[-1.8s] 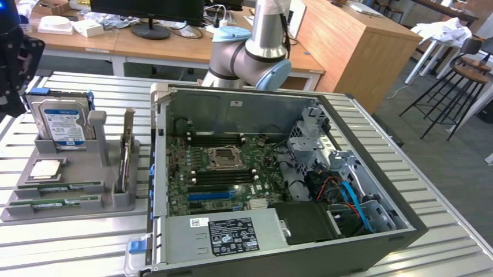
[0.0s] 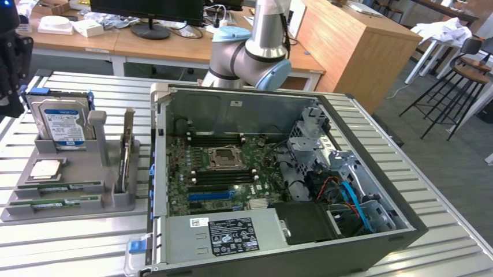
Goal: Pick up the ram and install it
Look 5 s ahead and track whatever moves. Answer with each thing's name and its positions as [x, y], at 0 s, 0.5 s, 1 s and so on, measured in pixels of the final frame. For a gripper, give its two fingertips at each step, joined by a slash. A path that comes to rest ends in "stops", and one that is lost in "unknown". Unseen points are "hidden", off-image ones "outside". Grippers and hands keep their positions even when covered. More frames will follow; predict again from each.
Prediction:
gripper: [13, 114]/[13, 114] [12, 114]/[12, 114] [12, 115]/[12, 115] [12, 115]/[12, 115] [12, 115]/[12, 115] [16, 115]/[16, 115] [21, 115]/[21, 115] [26, 115]/[26, 115] stops

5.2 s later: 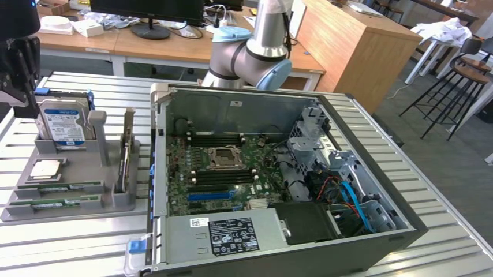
gripper: [29, 115]/[28, 116] [30, 112]/[27, 119] [31, 111]/[26, 120] [34, 112]/[29, 120] [34, 112]/[29, 121] [35, 113]/[31, 122] [38, 118]/[33, 127] [39, 122]/[35, 131] [41, 127]/[37, 136] [43, 131]/[39, 140] [44, 135]/[40, 144]

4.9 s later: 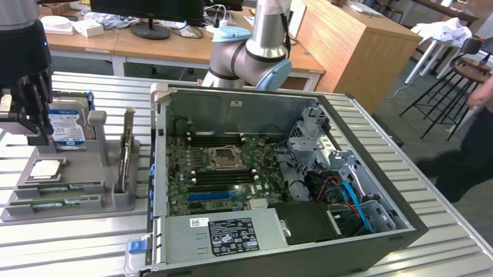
gripper: [44, 134]/[40, 144] [46, 138]/[42, 147] [47, 142]/[43, 151] [48, 145]/[45, 154] [50, 149]/[46, 158] [51, 152]/[47, 161] [52, 155]/[49, 164] [54, 159]/[50, 168] [55, 162]/[52, 171] [56, 165]/[53, 174] [58, 169]/[54, 178]

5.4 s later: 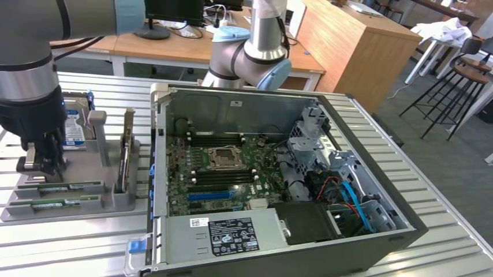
gripper: [58, 171]/[55, 180] [59, 172]/[56, 181] [58, 173]/[55, 182] [57, 176]/[54, 185] [56, 178]/[53, 187] [57, 179]/[54, 188] [58, 182]/[55, 191] [59, 184]/[56, 194] [60, 187]/[57, 197] stops

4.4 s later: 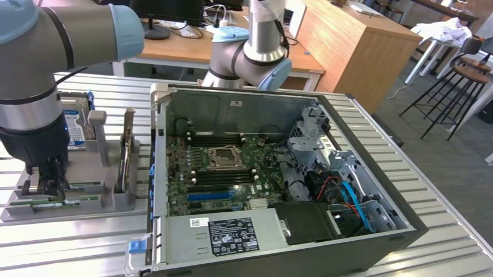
gripper: [61, 189]/[58, 198] [62, 191]/[59, 200] [62, 191]/[59, 200] [65, 191]/[62, 200] [69, 191]/[66, 200] [70, 191]/[68, 200] [71, 192]/[68, 201] stops

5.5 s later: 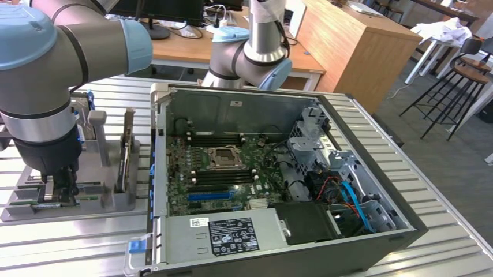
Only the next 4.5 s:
gripper: [72, 195]/[69, 204] [71, 196]/[69, 204] [71, 197]/[70, 202] [71, 198]/[70, 202] [70, 199]/[70, 200] [70, 199]/[70, 200] [70, 199]/[70, 199] [70, 198]/[70, 198] [69, 196]/[69, 197] [69, 193]/[68, 194]

